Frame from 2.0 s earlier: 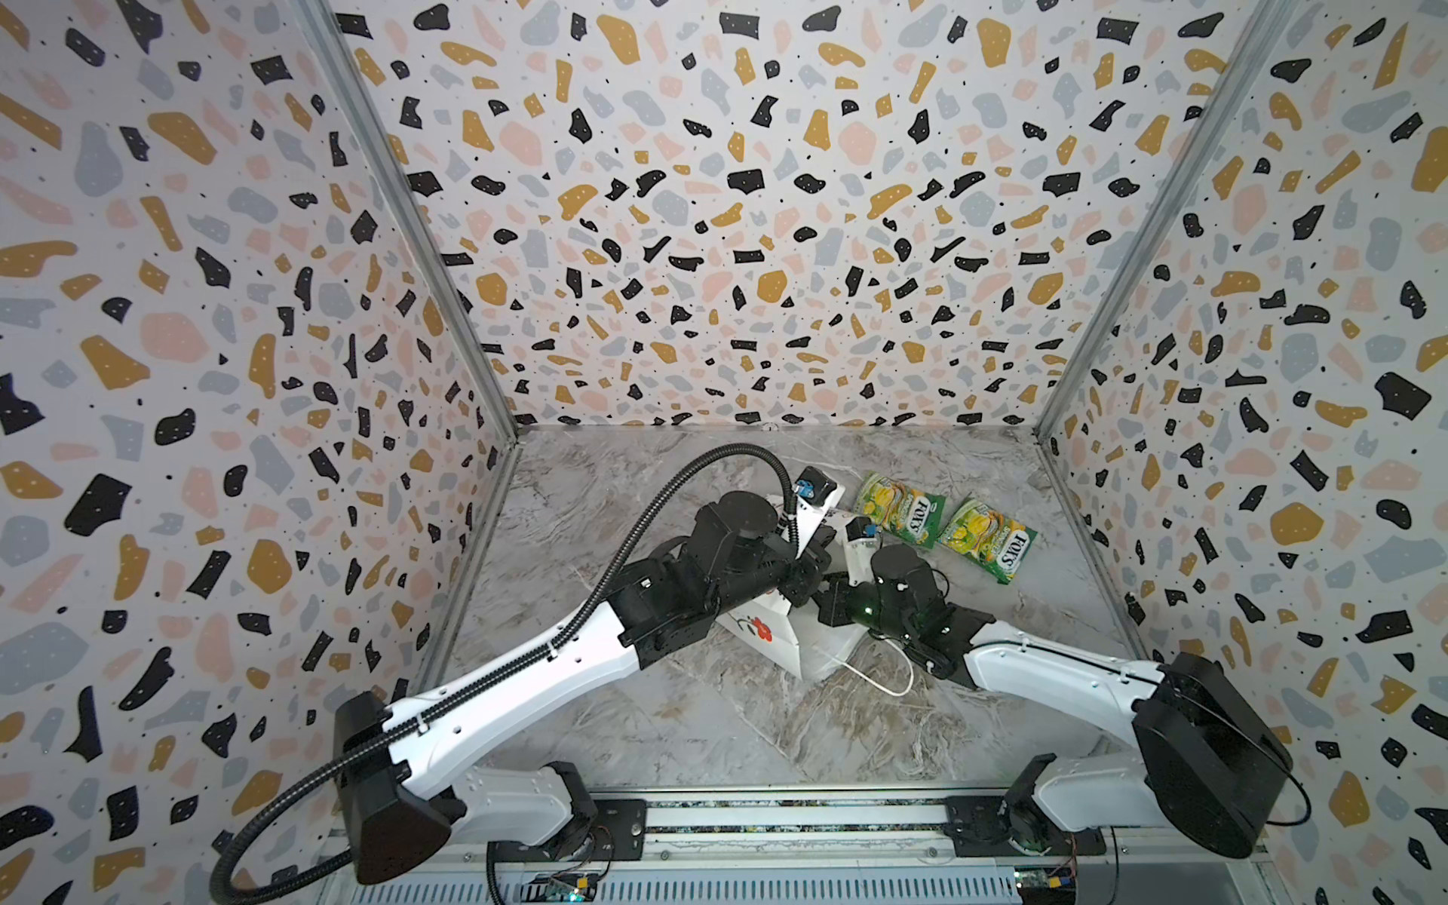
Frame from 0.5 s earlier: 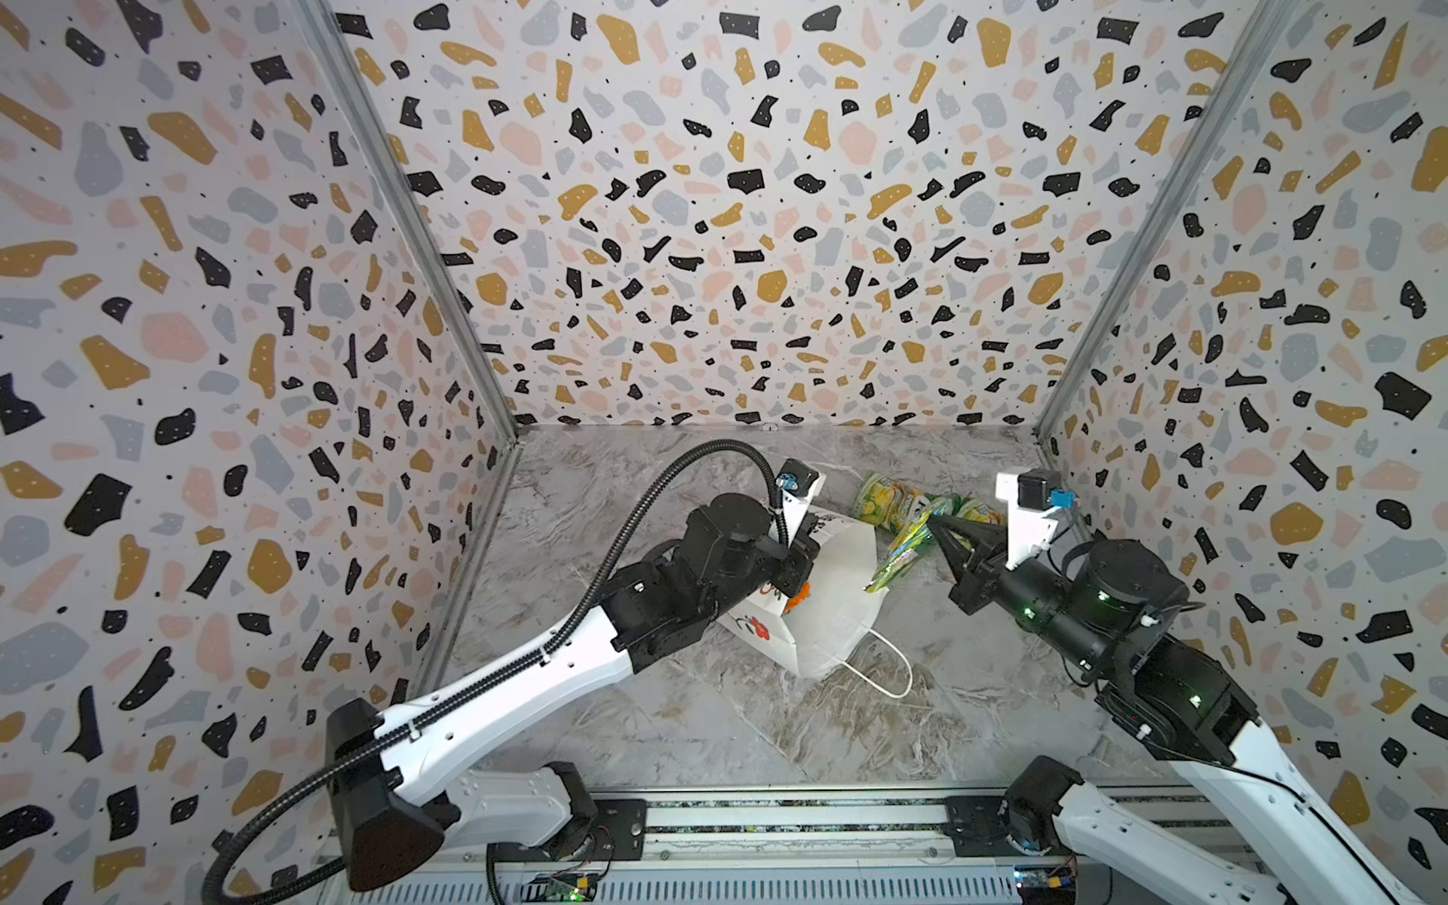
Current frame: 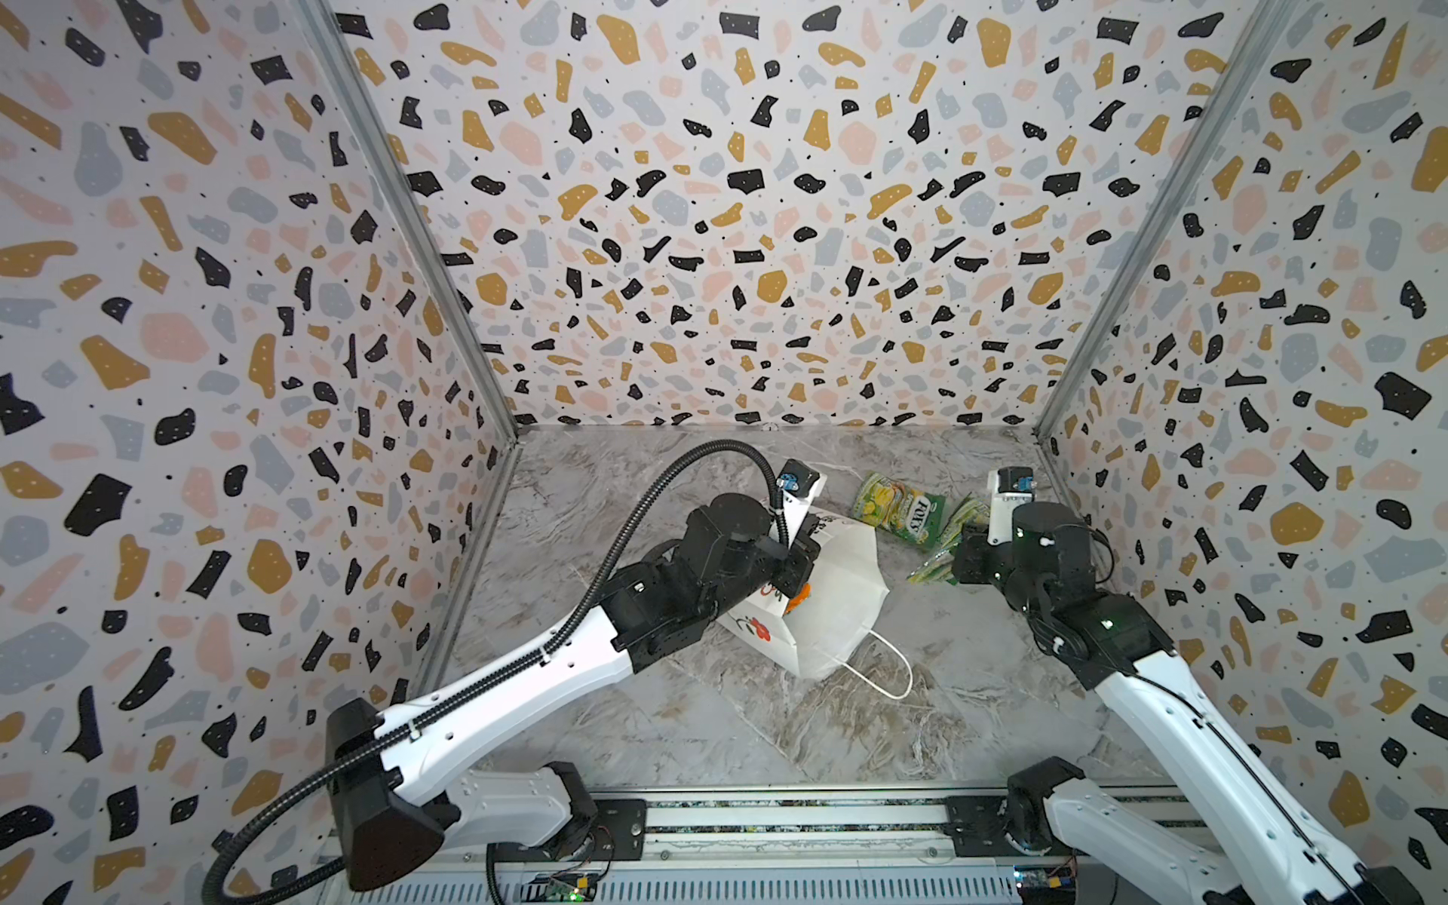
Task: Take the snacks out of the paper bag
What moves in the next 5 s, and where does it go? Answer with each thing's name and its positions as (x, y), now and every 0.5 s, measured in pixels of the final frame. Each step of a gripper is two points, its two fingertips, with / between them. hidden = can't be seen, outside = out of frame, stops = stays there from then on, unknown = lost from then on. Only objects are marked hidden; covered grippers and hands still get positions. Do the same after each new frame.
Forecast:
green snack packet: (948, 545) (907, 572) (896, 595) (914, 611) (914, 611) (914, 611) hidden hidden hidden (914, 611) (914, 611)
robot's right gripper: (962, 526)/(963, 526) (911, 539)/(912, 539) (896, 544)/(896, 544) (901, 541)/(914, 543) (893, 537)/(905, 527) (832, 613)/(839, 597) (794, 644)/(806, 629) (787, 617)/(803, 609) (776, 593)/(792, 593) (771, 579)/(791, 583) (764, 573)/(782, 577)

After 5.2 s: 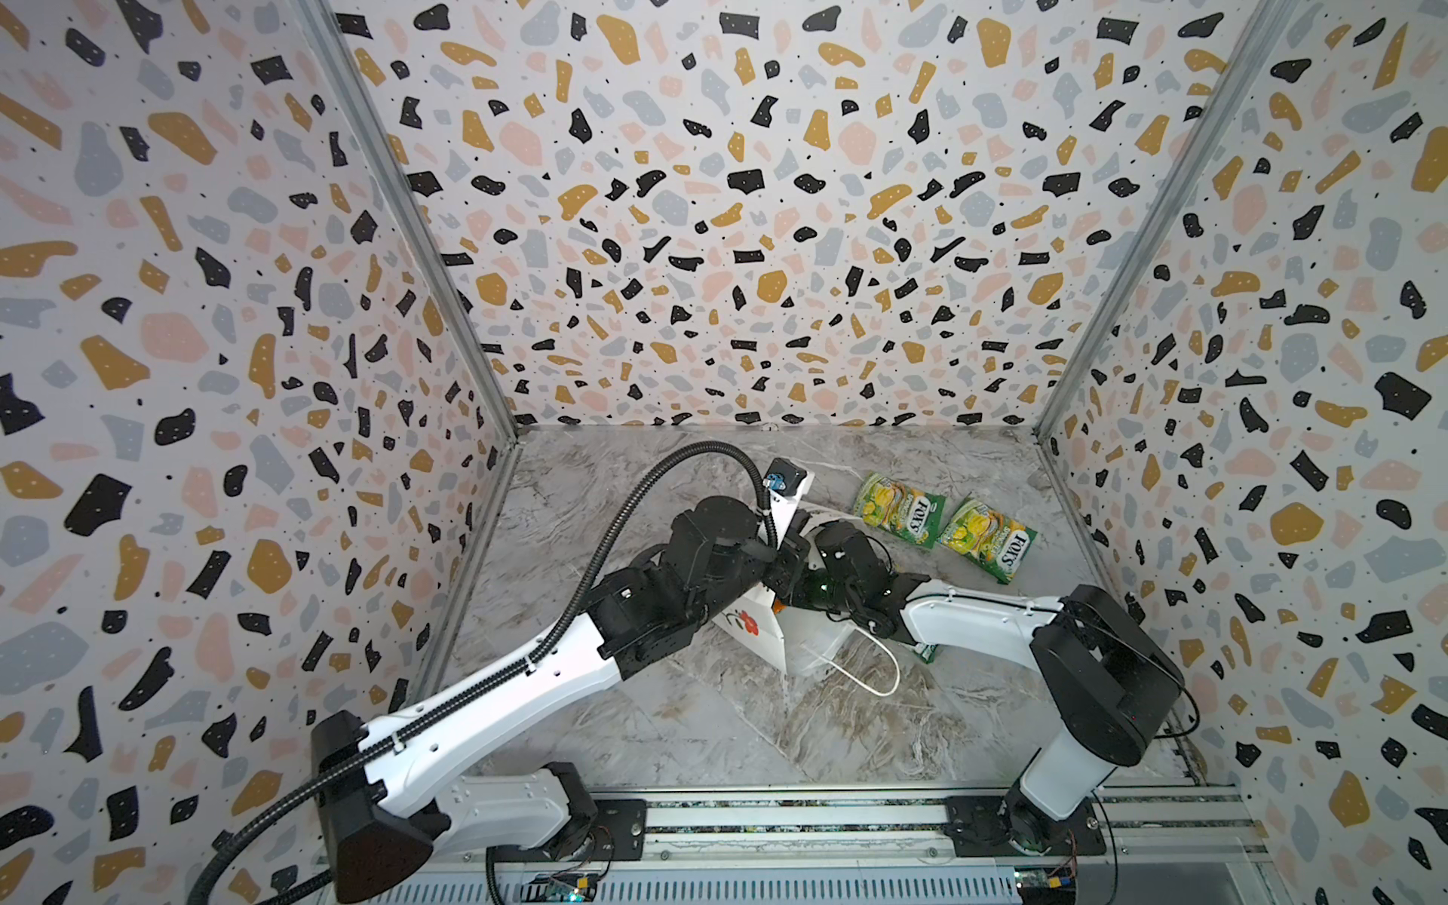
teal snack packet: hidden hidden hidden (806, 579) (829, 571) (879, 554) (961, 539) (1028, 566) (1049, 603) (1047, 618) (1038, 623)
robot's right gripper: (767, 575)/(779, 578) (775, 573)/(775, 573) (792, 573)/(792, 573) (812, 559)/(813, 559) (836, 551)/(837, 551) (899, 524)/(900, 524) (973, 506)/(974, 506) (1041, 538)/(1042, 538) (1056, 578)/(1057, 578) (998, 597)/(998, 598) (968, 555)/(992, 564)

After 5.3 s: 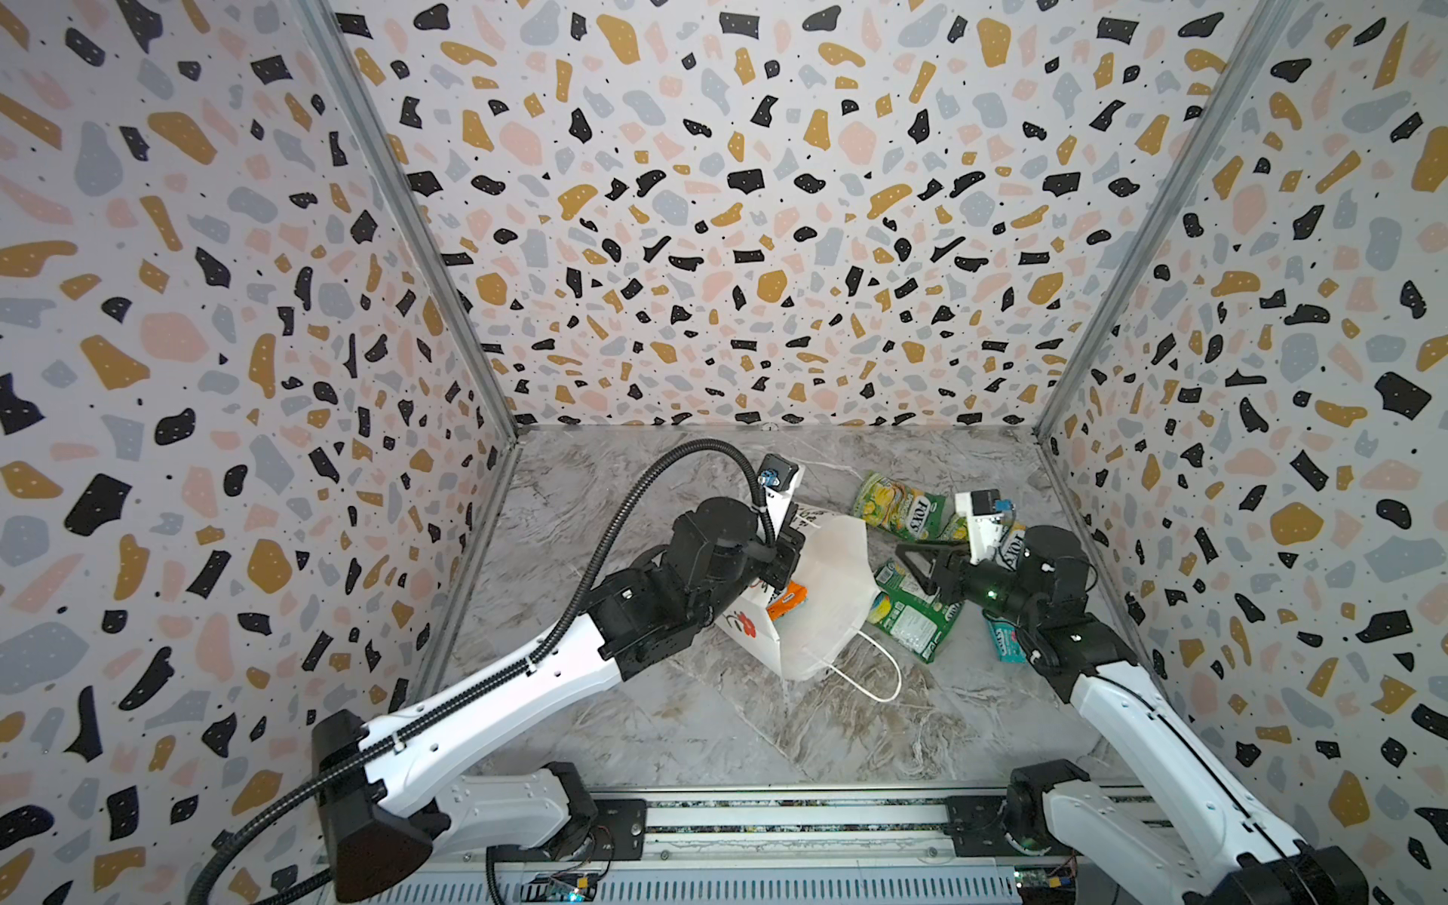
orange Fox's snack packet: (774, 595) (774, 595) (774, 595) (774, 595) (770, 595) (769, 595) (769, 595) (769, 595) (773, 592) (784, 584) (796, 567)
robot's right gripper: (899, 550)/(916, 546) (803, 622)/(815, 605) (786, 636)/(801, 621) (776, 607)/(797, 600) (782, 590)/(806, 589) (782, 584)/(808, 585) (782, 580)/(799, 581) (792, 579)/(792, 579) (789, 576)/(789, 576) (791, 561)/(792, 561) (814, 541)/(814, 541)

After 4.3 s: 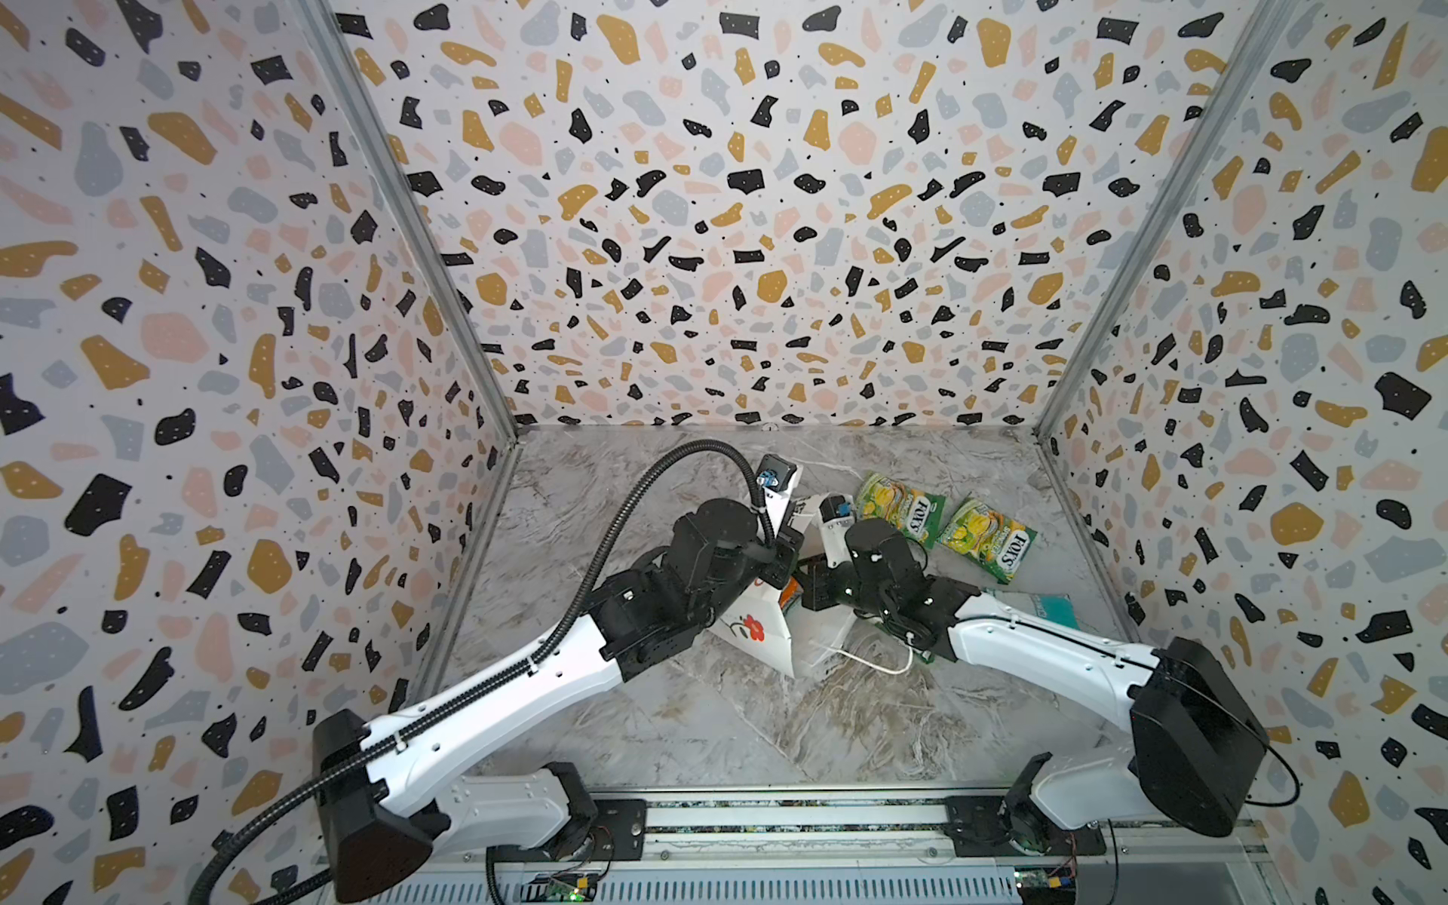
white paper bag: (778, 586) (775, 578) (765, 561) (761, 551) (760, 550) (760, 550) (760, 550) (760, 550) (760, 550) (765, 559) (771, 571)
orange Fox's snack packet: (778, 588) (791, 579) (803, 535) (865, 489) (938, 538) (894, 605) (851, 672) (841, 684) (844, 699) stops
robot's left gripper: (793, 507)/(793, 507) (781, 500)/(781, 500) (756, 485)/(757, 485) (738, 476)/(738, 476) (740, 477)/(740, 477) (742, 477)/(742, 477) (742, 477)/(742, 477) (742, 477)/(743, 478) (743, 478)/(744, 478) (753, 484)/(754, 484) (772, 492)/(772, 492)
robot's right gripper: (787, 566)/(788, 566) (805, 553)/(806, 553) (825, 492)/(825, 492) (891, 427)/(891, 427) (968, 496)/(969, 496) (927, 583)/(928, 583) (864, 628)/(864, 628) (865, 632)/(866, 632) (876, 653)/(900, 651) (901, 595)/(930, 596) (869, 550)/(896, 545)

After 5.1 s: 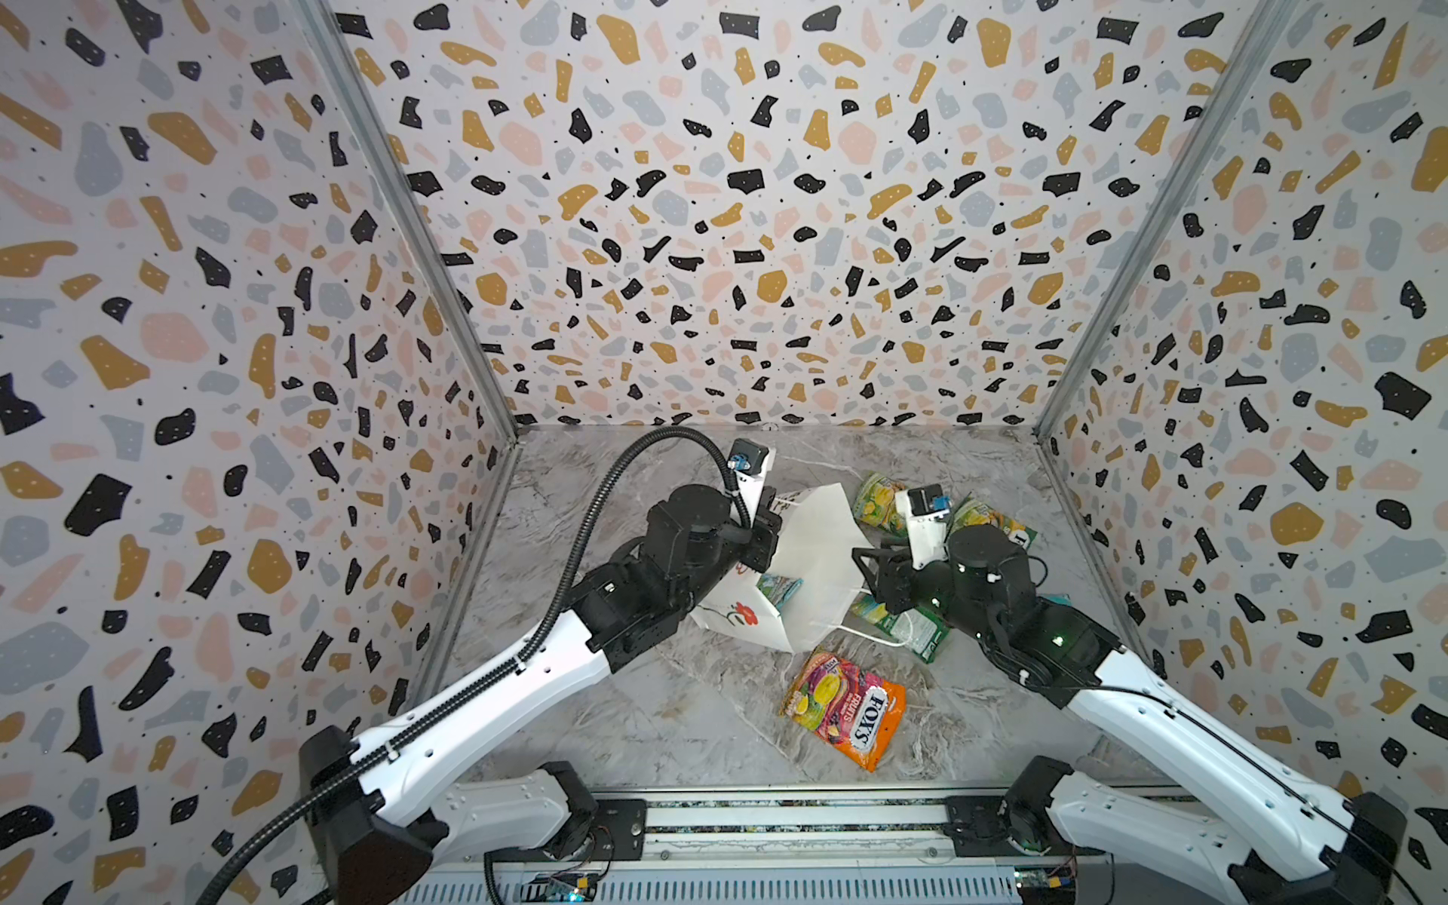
white paper bag: (771, 572) (771, 575) (767, 579) (759, 579) (753, 583) (746, 587) (745, 590) (744, 592) (743, 591) (737, 584) (735, 572)
robot's left gripper: (773, 492)/(773, 492) (773, 493)/(774, 493) (772, 493)/(773, 493) (778, 497)/(779, 497) (782, 502)/(782, 502) (776, 528)/(777, 528) (781, 532)/(782, 533) (785, 511)/(786, 511) (796, 511)/(797, 511) (790, 506)/(791, 507) (749, 500)/(750, 500)
robot's right gripper: (854, 552)/(879, 545) (785, 577)/(804, 567) (773, 606)/(792, 597) (762, 602)/(787, 598) (747, 595)/(774, 595) (760, 610)/(789, 610) (761, 614)/(788, 618) (746, 609)/(771, 614) (741, 599)/(760, 605) (742, 590)/(743, 591) (748, 571)/(749, 572)

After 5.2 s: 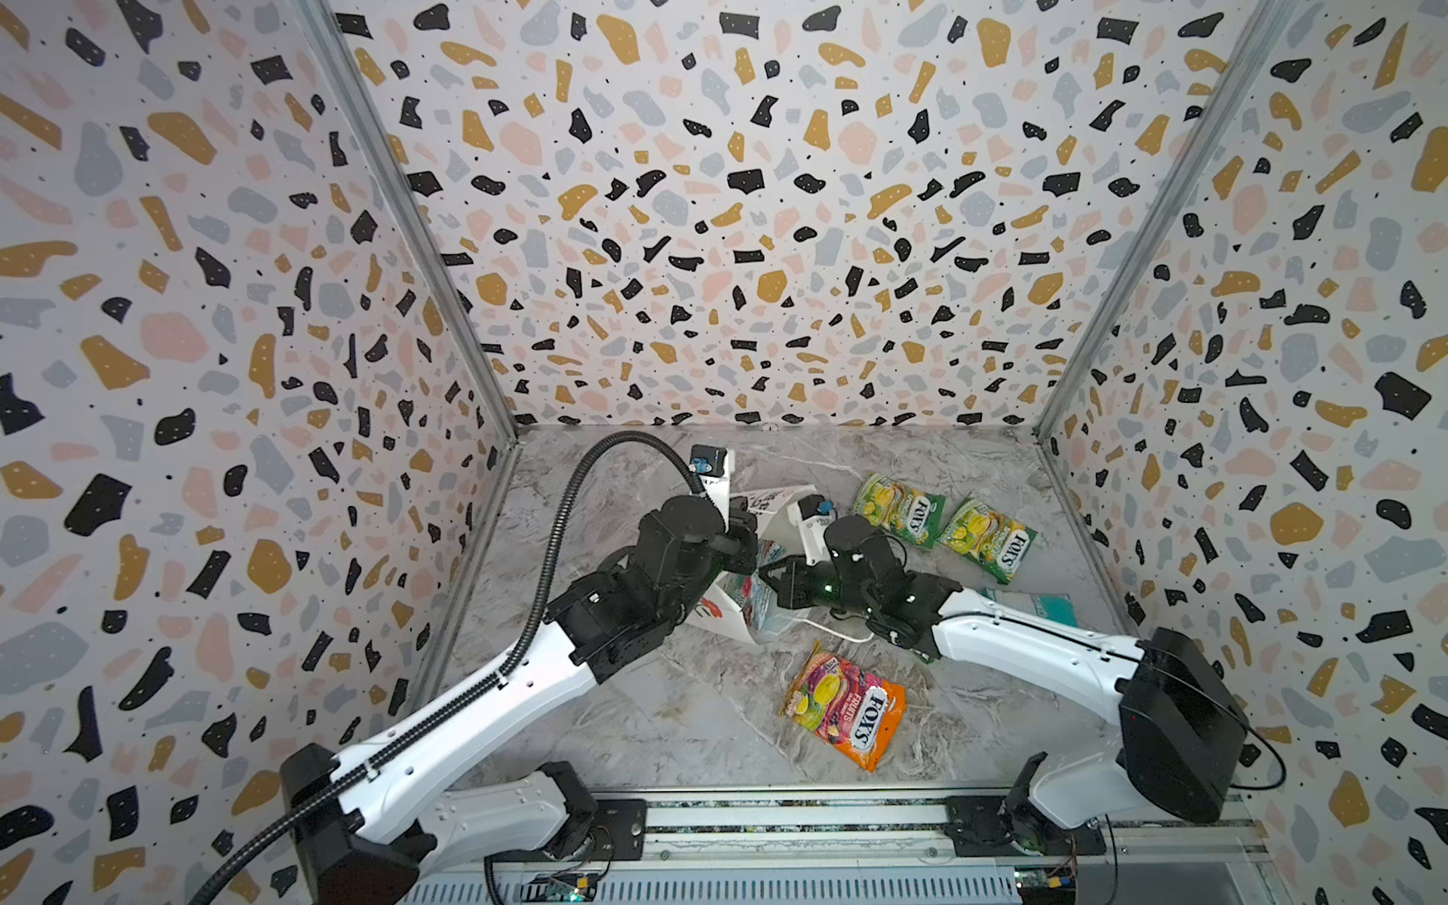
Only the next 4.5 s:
white paper bag: (738, 566) (722, 557) (707, 563) (710, 564) (708, 566) (708, 566) (710, 564) (715, 564) (733, 563) (769, 560)
teal and red snack packet: (763, 588) (787, 553) (827, 522) (889, 500) (892, 515) (835, 525) (817, 543) (814, 555) stops
robot's left gripper: (744, 502)/(745, 502) (742, 501)/(742, 501) (743, 502)/(743, 502) (721, 493)/(722, 493) (708, 481)/(708, 481) (684, 474)/(685, 474) (687, 475)/(687, 475) (695, 477)/(695, 477) (713, 465)/(714, 465) (745, 456)/(745, 456)
robot's right gripper: (759, 570)/(759, 570) (783, 545)/(783, 545) (823, 518)/(823, 517) (917, 468)/(918, 468) (887, 496)/(887, 496) (830, 508)/(830, 508) (821, 523)/(821, 523) (843, 542)/(857, 544) (865, 512)/(890, 511) (877, 517)/(903, 517)

